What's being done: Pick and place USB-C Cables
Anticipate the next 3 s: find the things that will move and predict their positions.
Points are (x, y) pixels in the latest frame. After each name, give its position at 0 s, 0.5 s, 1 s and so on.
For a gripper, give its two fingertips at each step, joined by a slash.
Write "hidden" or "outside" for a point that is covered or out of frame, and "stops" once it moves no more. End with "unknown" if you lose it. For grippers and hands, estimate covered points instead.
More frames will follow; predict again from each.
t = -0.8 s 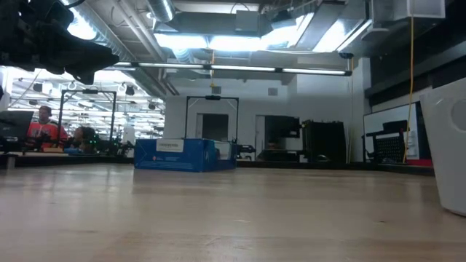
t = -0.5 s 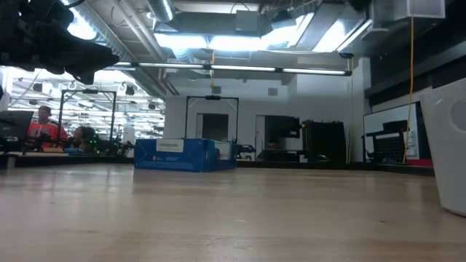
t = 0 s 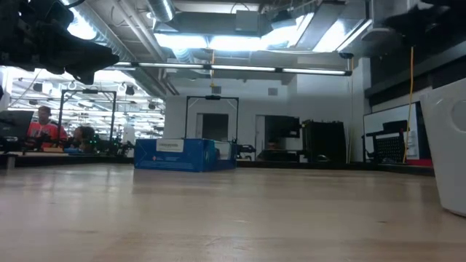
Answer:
robot's right gripper: outside/(386, 18) outside/(386, 6) (409, 22)/(377, 38) (398, 43)/(371, 56) stops

